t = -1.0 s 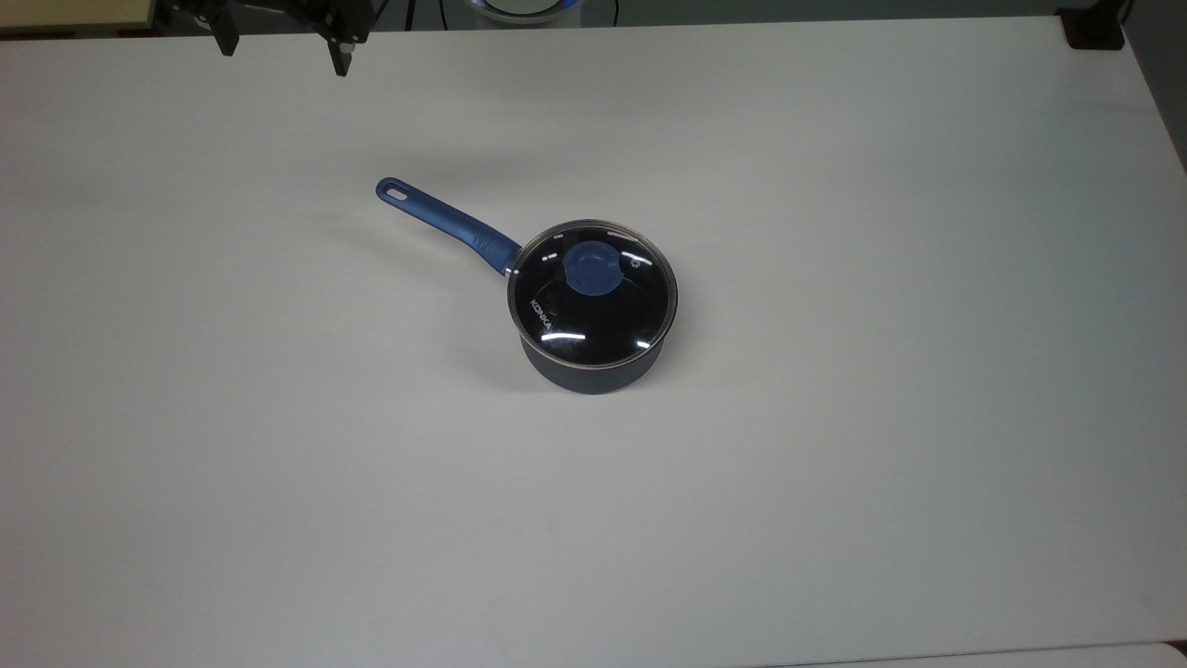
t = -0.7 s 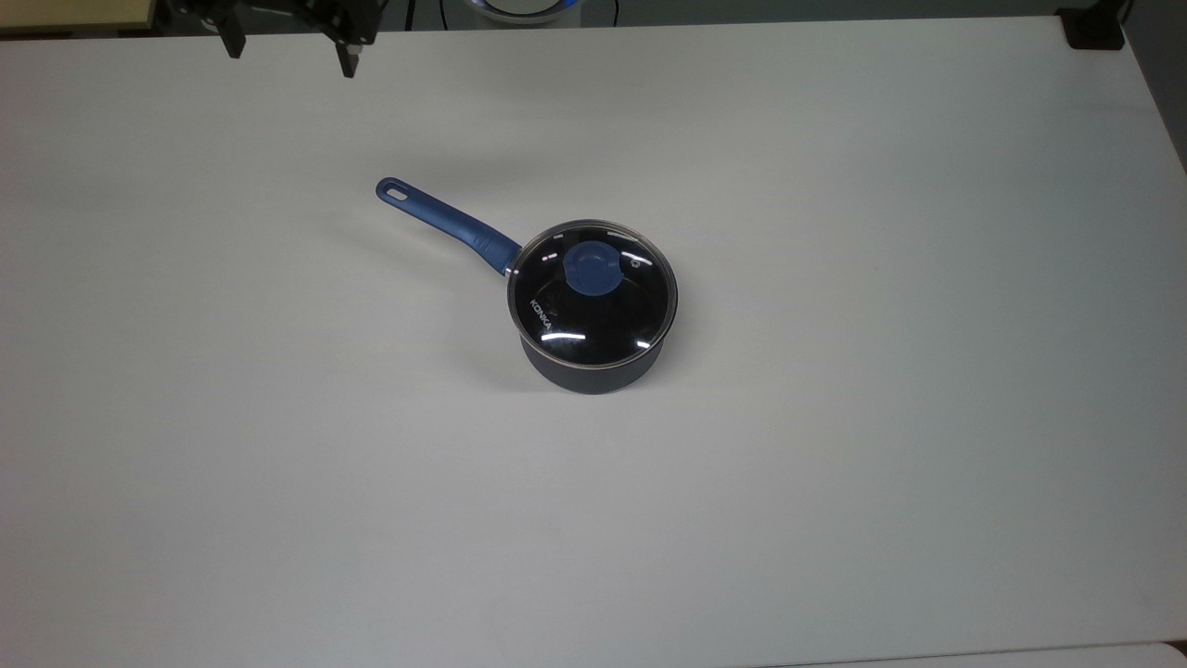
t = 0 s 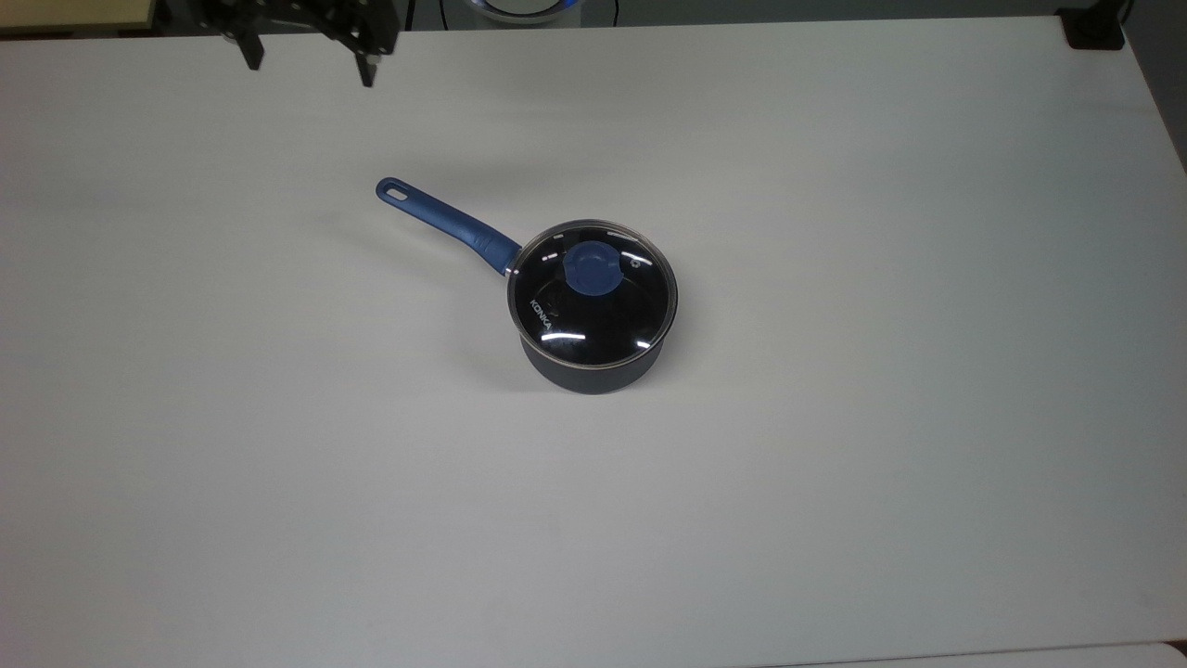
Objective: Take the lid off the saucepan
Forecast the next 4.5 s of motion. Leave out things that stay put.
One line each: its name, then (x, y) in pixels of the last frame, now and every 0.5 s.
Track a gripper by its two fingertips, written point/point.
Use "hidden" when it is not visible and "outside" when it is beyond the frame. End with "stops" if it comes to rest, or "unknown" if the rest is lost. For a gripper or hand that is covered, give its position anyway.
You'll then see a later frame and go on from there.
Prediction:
glass lid with blue knob: (592, 293) (592, 293) (592, 293) (592, 293) (568, 287) (461, 269) (296, 263) (273, 299) stops
black two-finger gripper: (254, 69)/(367, 85) (409, 165)/(521, 166) (528, 259)/(626, 249) (559, 275)/(628, 266) (543, 268)/(602, 258) (431, 241)/(490, 238) (255, 233)/(310, 244) (232, 275)/(288, 284) (212, 272)/(301, 279) (241, 127)/(346, 142)

